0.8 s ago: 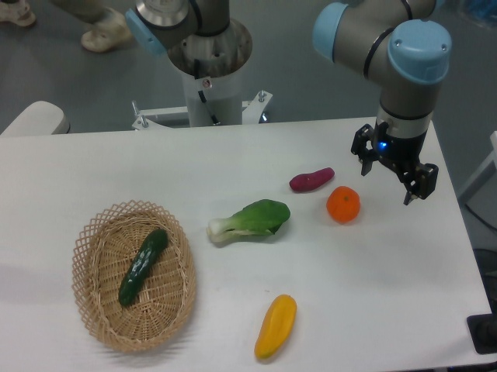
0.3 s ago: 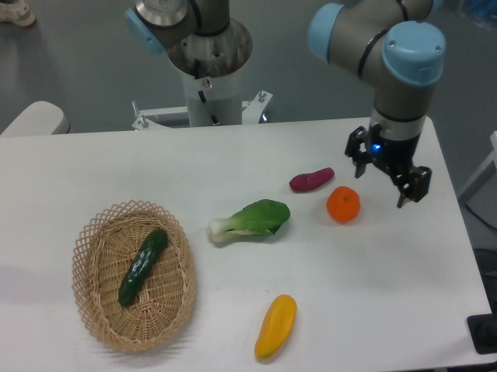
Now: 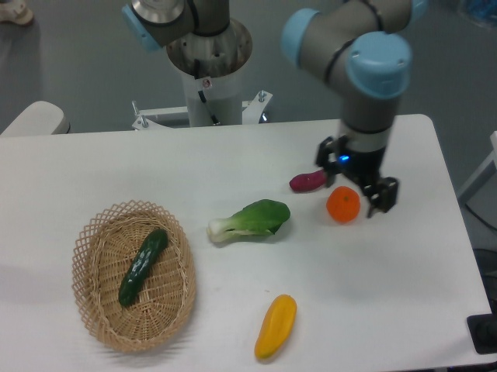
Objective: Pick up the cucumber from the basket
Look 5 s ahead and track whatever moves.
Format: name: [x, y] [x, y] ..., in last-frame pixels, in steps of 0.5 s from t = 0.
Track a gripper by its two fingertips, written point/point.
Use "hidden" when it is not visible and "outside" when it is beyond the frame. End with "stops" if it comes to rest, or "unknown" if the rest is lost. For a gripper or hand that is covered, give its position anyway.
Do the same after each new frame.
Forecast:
dark green cucumber: [143, 267] [143, 267] [143, 267] [143, 267] [143, 267] [143, 267] [143, 268] [144, 269] [166, 269] [254, 249] [320, 226]
gripper: [375, 213]/[336, 185] [293, 228]/[246, 214] [207, 245]/[161, 236] [167, 261]/[127, 248] [158, 272]/[121, 257] [157, 271]/[120, 257] [145, 272]/[134, 267] [144, 274]/[137, 271] [152, 269]/[146, 267] [255, 255]/[249, 252] [356, 212]/[350, 208]

